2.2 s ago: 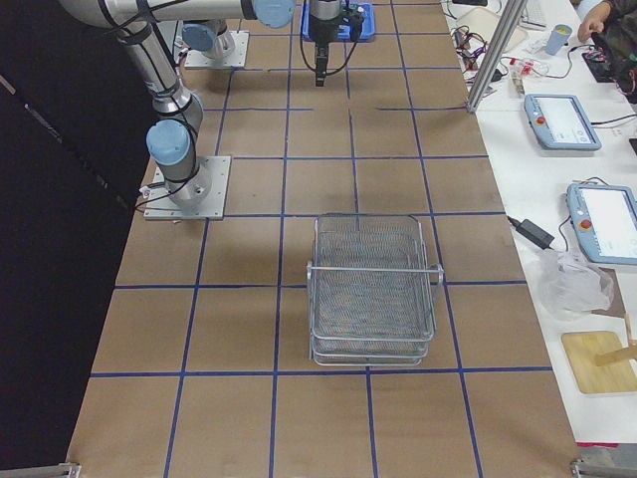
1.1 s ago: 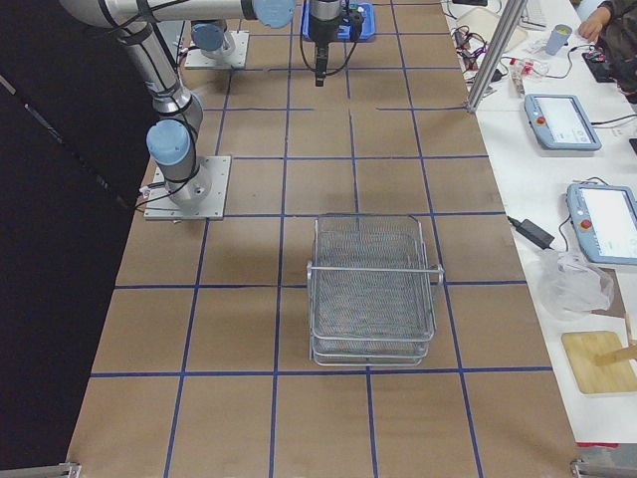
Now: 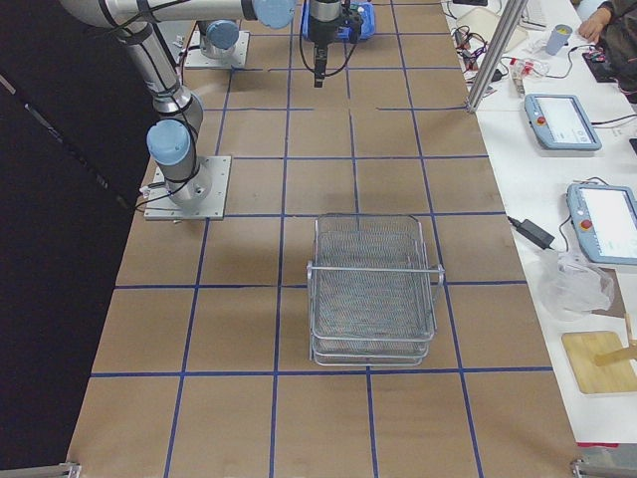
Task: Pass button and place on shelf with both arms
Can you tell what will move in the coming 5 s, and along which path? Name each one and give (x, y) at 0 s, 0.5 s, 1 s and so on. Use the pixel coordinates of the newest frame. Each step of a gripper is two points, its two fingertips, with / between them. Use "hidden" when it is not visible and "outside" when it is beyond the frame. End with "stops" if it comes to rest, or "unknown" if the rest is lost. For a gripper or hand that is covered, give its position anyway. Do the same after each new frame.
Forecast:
robot's left gripper: (340, 14)/(341, 23) (334, 22)/(334, 32) (328, 28)/(328, 34) (326, 28)/(326, 34) (327, 28)/(327, 32) (334, 23)/(330, 27) (346, 23)/(340, 25) (357, 38)/(348, 39) (362, 53)/(351, 53) (365, 56)/(353, 58) (364, 61)/(351, 63)
robot's right gripper: (319, 66)/(318, 86) (319, 66)/(318, 87) (319, 67)/(318, 87) (320, 66)/(318, 87) (322, 68)/(319, 88) (323, 69)/(320, 89) (328, 71)/(320, 91) (339, 68)/(323, 89) (353, 58)/(328, 77) (362, 61)/(332, 73) (368, 47)/(338, 58)

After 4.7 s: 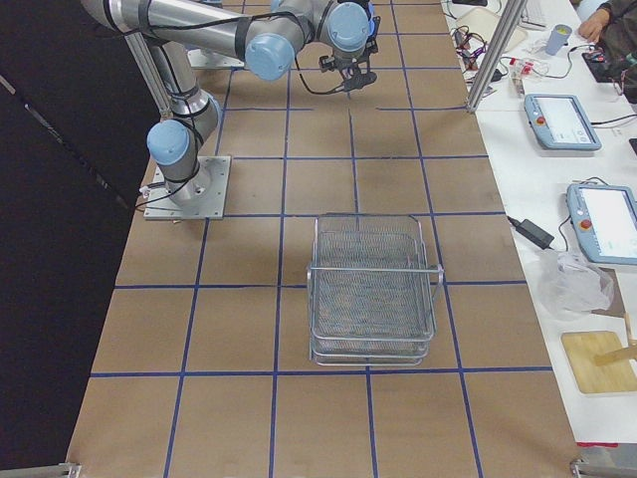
robot's right gripper: (364, 57)/(334, 67) (371, 41)/(340, 52) (366, 50)/(335, 57) (368, 54)/(338, 59) (374, 58)/(343, 64) (372, 57)/(342, 63) (369, 52)/(340, 59) (369, 52)/(340, 59) (369, 50)/(341, 57) (364, 48)/(348, 52) (364, 46)/(351, 50)

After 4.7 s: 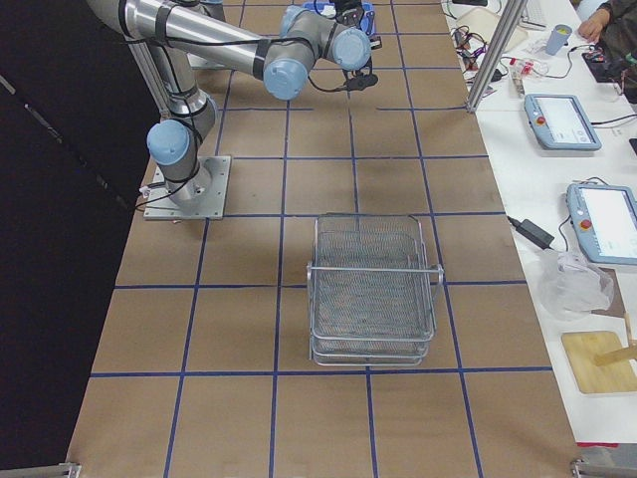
red and blue push button: hidden hidden hidden hidden (342, 140) (353, 178) (363, 217) (363, 225) (362, 229) stops
robot's left gripper: (361, 56)/(348, 59) (365, 54)/(343, 59) (370, 47)/(342, 53) (368, 26)/(342, 33) (361, 4)/(338, 12) outside outside outside stops
robot's right gripper: (364, 47)/(350, 50) (364, 47)/(351, 50) (365, 53)/(352, 57) (357, 79)/(346, 86) (346, 119)/(340, 129) (355, 176)/(352, 188) (363, 205)/(362, 218) (362, 216)/(360, 228) (360, 219)/(358, 232) (359, 222)/(357, 237) (355, 207)/(351, 236)

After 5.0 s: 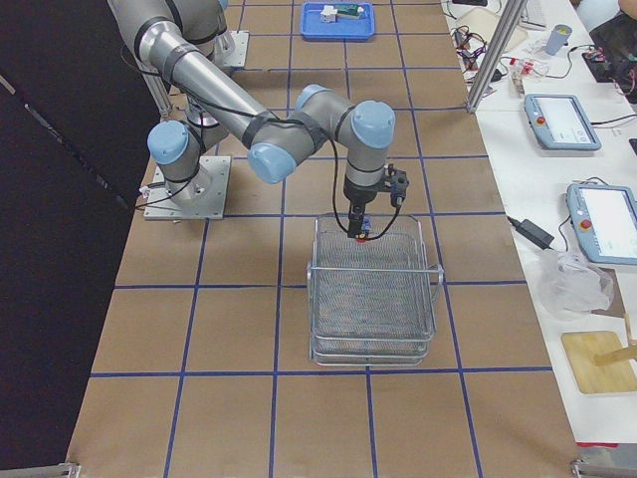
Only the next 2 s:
robot's right gripper: (355, 208)/(351, 236) (342, 140)/(342, 165) (330, 82)/(330, 102) (320, 67)/(318, 86) (315, 65)/(312, 85)

